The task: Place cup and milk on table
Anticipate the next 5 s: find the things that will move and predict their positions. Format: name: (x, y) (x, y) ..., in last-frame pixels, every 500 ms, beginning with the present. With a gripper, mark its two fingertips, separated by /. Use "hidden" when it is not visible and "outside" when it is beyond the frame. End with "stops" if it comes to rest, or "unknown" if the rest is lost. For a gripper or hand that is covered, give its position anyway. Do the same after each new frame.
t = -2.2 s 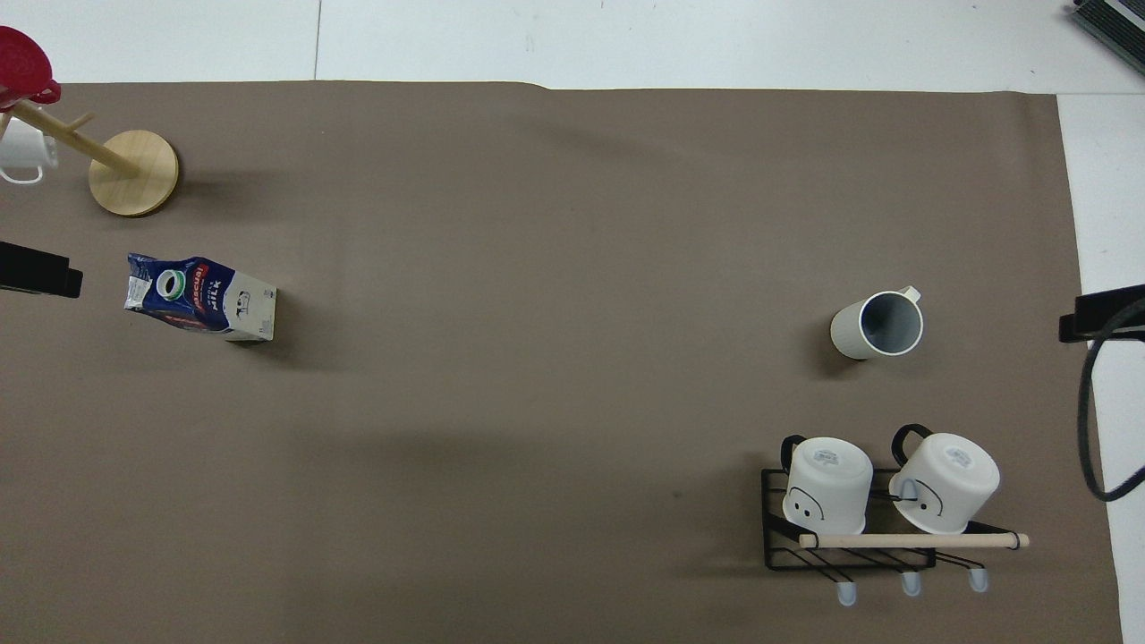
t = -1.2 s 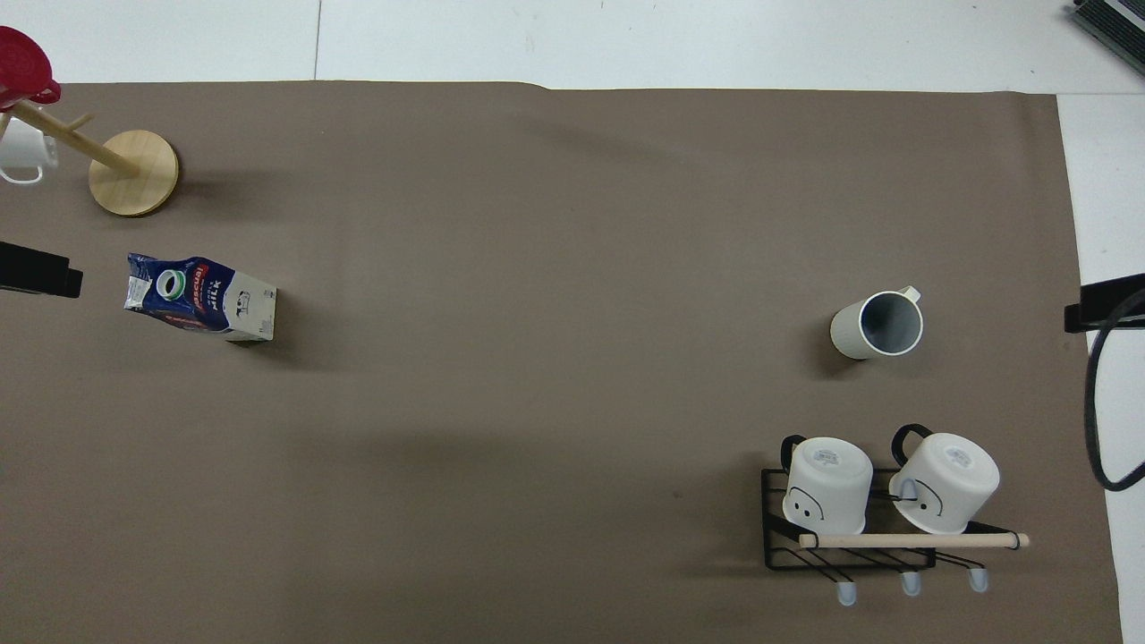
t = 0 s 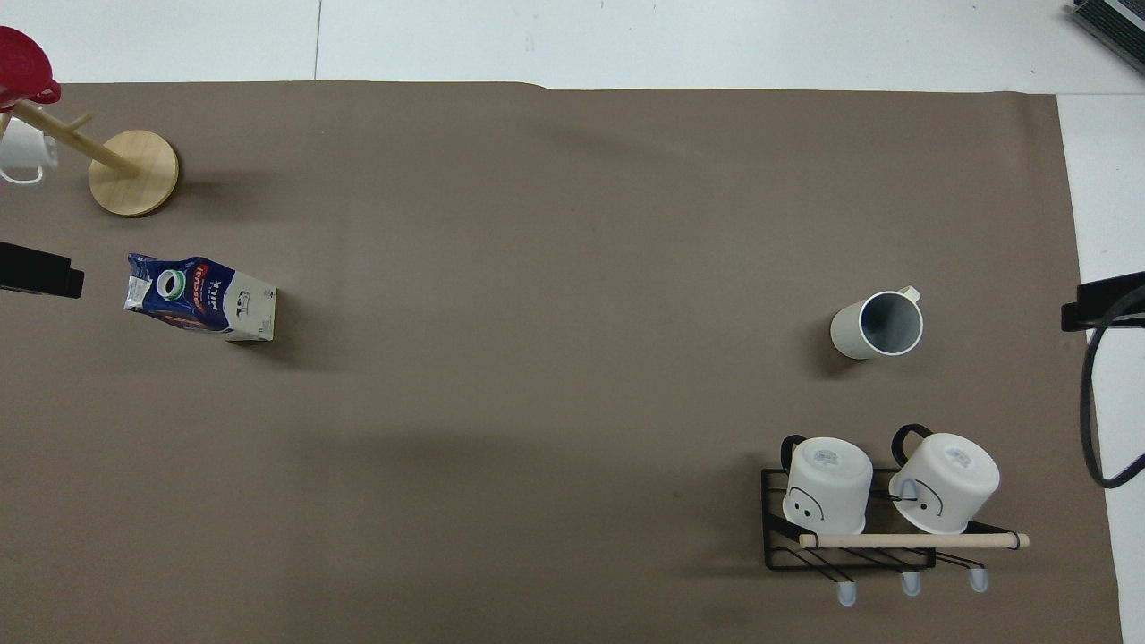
white cup with grey interior: (877, 326) (877, 326) (877, 326) (877, 326) (877, 326) (877, 326) (878, 327) (875, 316) (831, 300) (740, 294) hidden
robot's right gripper: outside/(1072, 317) outside/(1049, 311) (1042, 305)/(952, 297) (919, 301)/(845, 298) (891, 325)/(825, 322) (885, 331)/(821, 328) (863, 330)/(835, 329) (851, 319)/(848, 319) (820, 293)/(817, 293) (709, 291)/(706, 291) (635, 304)/(632, 304)

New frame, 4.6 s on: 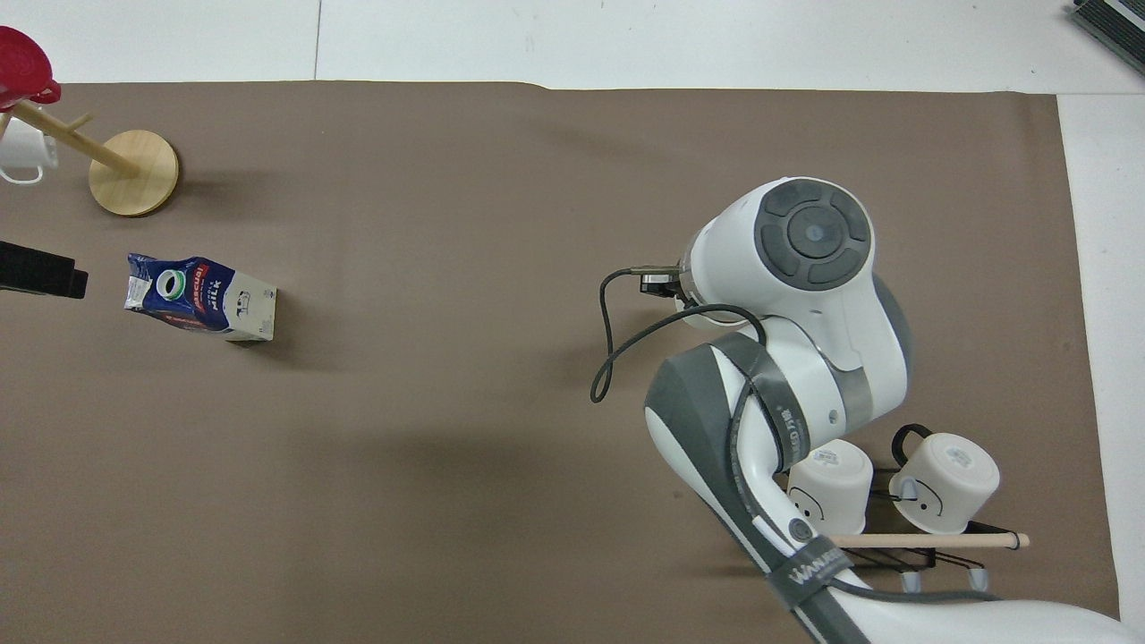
white cup with grey interior: (716, 295) hidden hidden hidden hidden hidden (612, 333) stops
robot's left gripper: (70, 282)/outside (73, 282)/outside (75, 283)/outside (76, 283)/outside (77, 283)/outside (73, 279)/outside (110, 270)/(14, 260) (141, 270)/(56, 262) (168, 269)/(87, 263) (209, 280)/(135, 276) (196, 272)/(161, 270)
robot's right gripper: (688, 290)/(684, 290) (615, 311)/(612, 311) (586, 318)/(583, 318) (582, 329)/(579, 329) (586, 334)/(583, 334) (591, 335)/(577, 335) (639, 310)/(572, 307) (762, 301)/(683, 288) (910, 295)/(823, 282) (1044, 301)/(948, 285) (1141, 311)/(1032, 295)

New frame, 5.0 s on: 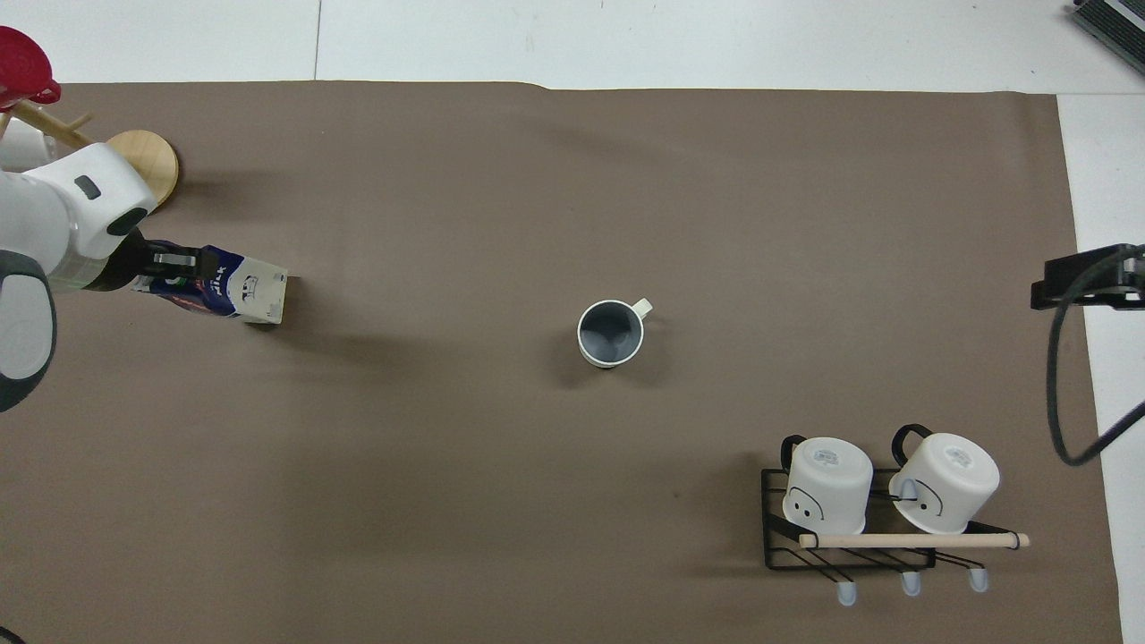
blue and white milk carton: (213, 281) (367, 284) (479, 299) (518, 301) (523, 310) (518, 319) (506, 322) stops
robot's left gripper: (198, 270)/(164, 268) (349, 266)/(314, 267) (469, 285)/(433, 290) (516, 282)/(482, 288) (518, 292)/(484, 297) (528, 301)/(495, 305) (547, 299)/(475, 310) (541, 287)/(465, 299) (416, 250)/(328, 263) (236, 251)/(134, 249) (109, 270)/outside
robot's right gripper: outside/(1038, 296) outside/(1056, 318) outside/(1060, 324) outside/(1061, 325) outside/(1061, 326) outside/(1060, 326) outside/(1059, 326) stops

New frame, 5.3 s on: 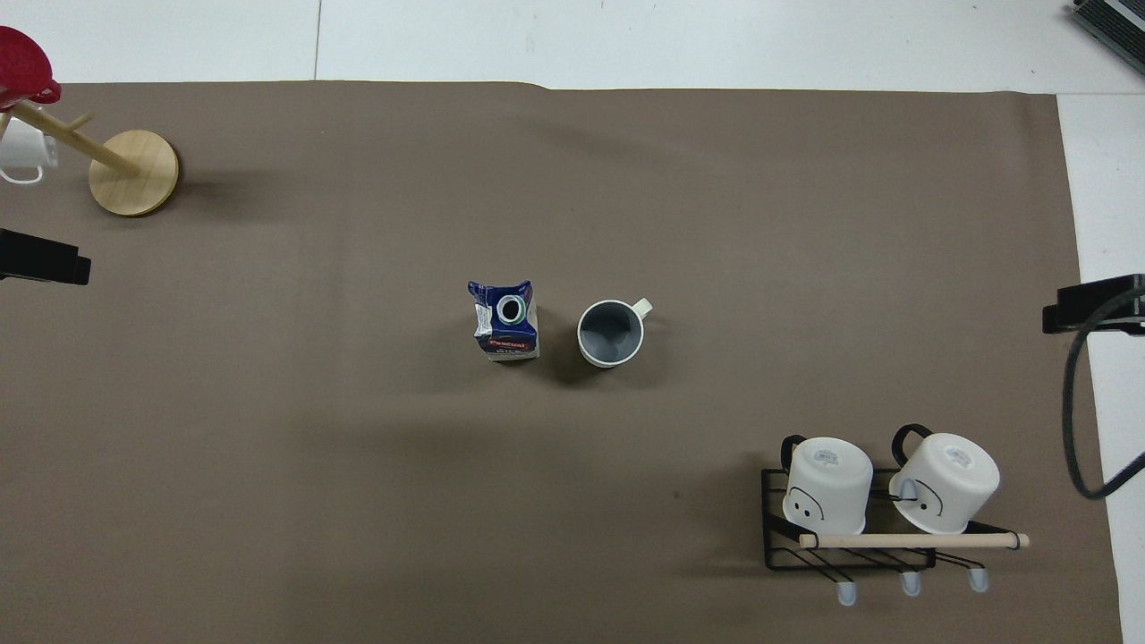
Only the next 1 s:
robot's left gripper: (75, 268)/outside (69, 284)/outside (68, 292)/outside

